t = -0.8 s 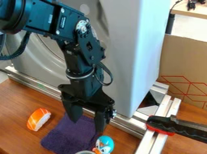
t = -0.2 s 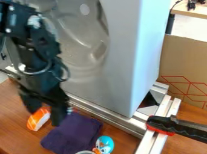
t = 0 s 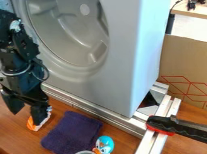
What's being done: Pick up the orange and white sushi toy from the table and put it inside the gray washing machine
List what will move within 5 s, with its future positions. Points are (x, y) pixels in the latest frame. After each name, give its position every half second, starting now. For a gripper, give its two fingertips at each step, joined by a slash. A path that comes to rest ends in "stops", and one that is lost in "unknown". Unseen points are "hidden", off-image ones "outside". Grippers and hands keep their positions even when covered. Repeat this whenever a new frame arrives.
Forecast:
orange and white sushi toy: (39, 120) (39, 120) (39, 120) (39, 120) (38, 121) (36, 96) (42, 51) (56, 52) (70, 52) (76, 53) (76, 53)
black robot gripper: (15, 114)/(36, 125) (17, 113)/(35, 122) (20, 114)/(36, 122) (23, 119)/(38, 126) (27, 124)/(40, 130) (25, 100)/(38, 106) (31, 56)/(45, 61) (46, 57)/(58, 60) (60, 57)/(72, 59) (64, 58)/(79, 62) (57, 66)/(76, 71)

